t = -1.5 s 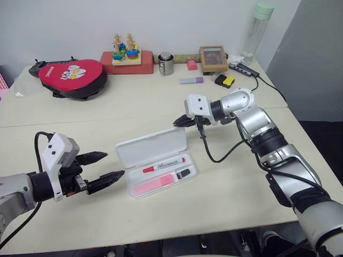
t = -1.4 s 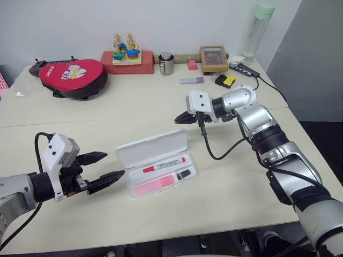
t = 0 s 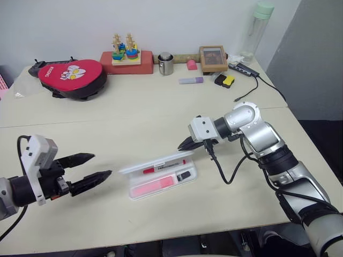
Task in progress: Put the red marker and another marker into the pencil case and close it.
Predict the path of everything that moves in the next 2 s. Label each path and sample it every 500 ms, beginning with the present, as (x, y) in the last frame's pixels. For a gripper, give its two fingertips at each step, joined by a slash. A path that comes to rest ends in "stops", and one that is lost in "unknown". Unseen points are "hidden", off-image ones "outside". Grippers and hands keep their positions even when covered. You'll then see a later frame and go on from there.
left gripper: (112, 171)/(95, 155) (117, 179)/(103, 159) (118, 184)/(107, 161) (120, 162)/(102, 146) (105, 148)/(80, 146)
right gripper: (178, 150)/(177, 148) (176, 160)/(175, 158) (173, 169)/(172, 167) (172, 158)/(171, 156) (200, 143)/(200, 141)

